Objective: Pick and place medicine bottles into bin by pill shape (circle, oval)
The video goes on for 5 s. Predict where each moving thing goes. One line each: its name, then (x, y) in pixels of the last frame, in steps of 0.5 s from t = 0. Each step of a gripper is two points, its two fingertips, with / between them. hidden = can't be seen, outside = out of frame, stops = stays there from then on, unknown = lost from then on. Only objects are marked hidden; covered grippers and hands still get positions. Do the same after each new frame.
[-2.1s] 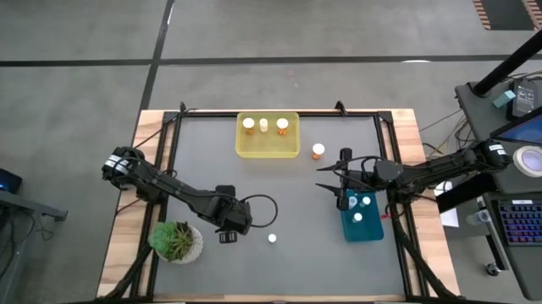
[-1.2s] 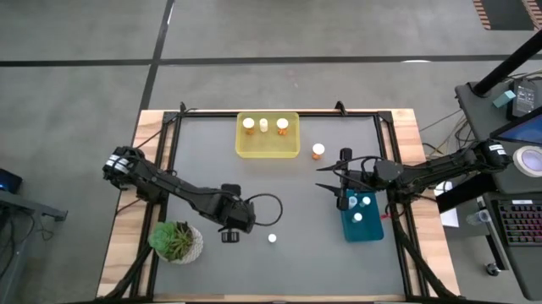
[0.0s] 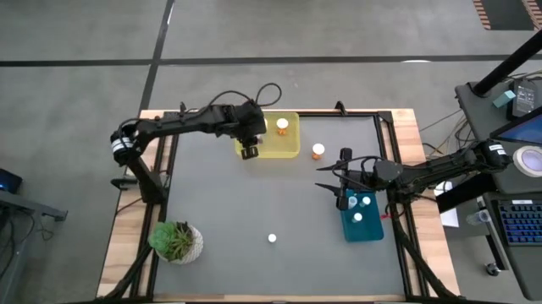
robot's left gripper: (257, 134)/(258, 138) (262, 131)/(262, 135) (255, 133)/(255, 136) (255, 133)/(255, 137) (255, 132)/(255, 139) (255, 128)/(256, 135) (265, 144)/(266, 153) (273, 169)/(273, 178) (274, 166)/(274, 175) (255, 162)/(255, 172) (248, 161)/(249, 170)
robot's right gripper: (315, 183)/(316, 170) (315, 182)/(316, 169) (315, 181)/(316, 169) (315, 181)/(316, 169) (314, 181)/(316, 169) (314, 181)/(316, 169) (314, 181)/(315, 169) (314, 185)/(315, 174) (306, 192)/(306, 181) (285, 196)/(287, 186) (280, 178)/(287, 170)

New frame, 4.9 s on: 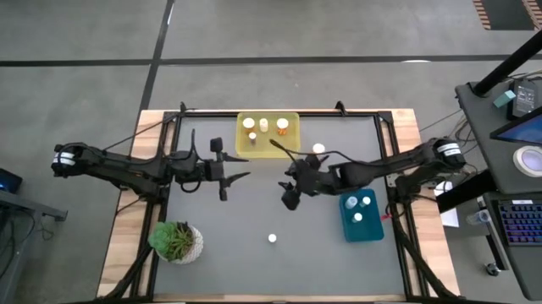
orange bottle with white cap: (318, 151) hidden (318, 151) (318, 152) (318, 154) (318, 154) (318, 154) hidden hidden hidden (282, 139)
robot's right gripper: (279, 182)/(285, 174) (296, 158)/(305, 152) (314, 146)/(326, 141) (310, 149)/(326, 143) (310, 152)/(326, 147) (310, 151)/(324, 147) (312, 151)/(322, 148) (309, 141)/(320, 138) (291, 133)/(300, 128) (279, 134)/(288, 129) (275, 137)/(284, 131)

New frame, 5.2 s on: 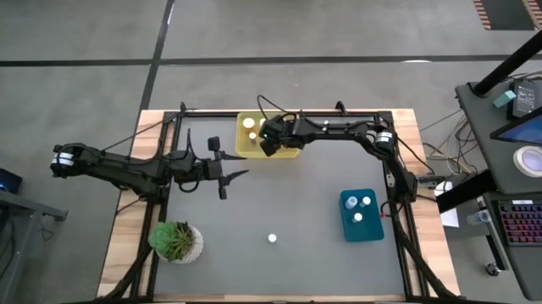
robot's left gripper: (247, 159)/(248, 168) (247, 159)/(248, 168) (247, 159)/(248, 168) (247, 157)/(248, 167) (248, 159)/(249, 168) (259, 176)/(260, 185) (261, 178)/(261, 187) (254, 172)/(255, 182) stops
robot's right gripper: (277, 138)/(286, 133) (276, 140)/(288, 133) (278, 139)/(290, 130) (287, 177)/(296, 165) (293, 201)/(297, 186) (291, 222)/(291, 206) (295, 240)/(294, 225) (296, 250)/(295, 233) (279, 243)/(279, 226) (272, 242)/(271, 226) (271, 243)/(270, 230)

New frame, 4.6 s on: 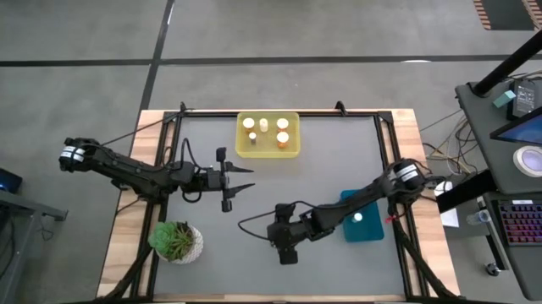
small clear bottle with white cap: (272, 239) (272, 239) hidden hidden (313, 218) (355, 217) (369, 216) (369, 216) hidden hidden (365, 217)
robot's right gripper: (271, 244)/(270, 228) (271, 243)/(270, 231) (271, 240)/(270, 234) (275, 235)/(275, 228) (309, 220)/(311, 213) (356, 222)/(358, 216) (369, 220)/(370, 214) (366, 217)/(368, 211) stops

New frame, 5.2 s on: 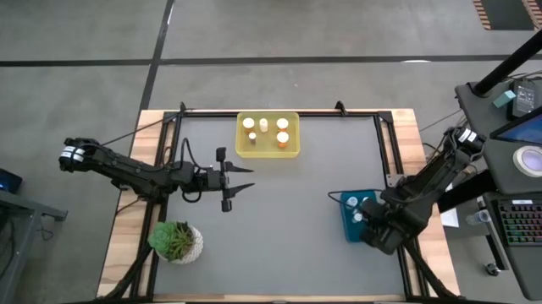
robot's left gripper: (254, 172)/(255, 182) (254, 172)/(255, 182) (248, 170)/(249, 178) (226, 171)/(226, 173) (215, 173)/(215, 173) (209, 171)/(209, 171) (211, 172)/(211, 172) (213, 172)/(213, 172) (215, 173)/(215, 173) stops
robot's right gripper: (365, 219)/(367, 216) (338, 218)/(338, 217) (303, 217)/(303, 215) (316, 173)/(316, 171) (336, 170)/(336, 168) (342, 168)/(342, 167) (343, 171)/(343, 169) stops

